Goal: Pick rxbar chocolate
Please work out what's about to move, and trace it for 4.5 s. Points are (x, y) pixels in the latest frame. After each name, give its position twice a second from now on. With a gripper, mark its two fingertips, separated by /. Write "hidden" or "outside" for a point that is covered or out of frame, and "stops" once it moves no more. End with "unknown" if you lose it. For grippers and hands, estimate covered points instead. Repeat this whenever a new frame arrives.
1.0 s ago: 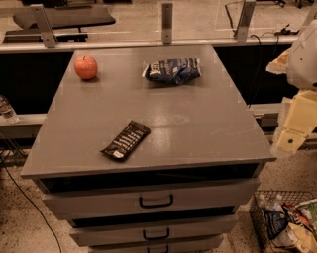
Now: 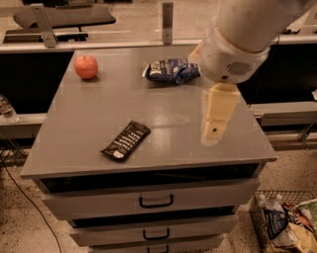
black rxbar chocolate bar: (126, 141) (126, 141) (126, 141) (126, 141) (126, 141) (126, 141) (126, 141) (126, 137) (125, 134) (132, 128)
robot gripper: (210, 142)/(190, 59) (173, 142)/(149, 67) (136, 141)/(109, 76) (127, 147)/(105, 86) (126, 155)/(108, 93) (126, 157)/(113, 103) (127, 159)/(117, 113) (125, 151)/(119, 119) (123, 144)/(120, 125) (129, 137)/(126, 118)

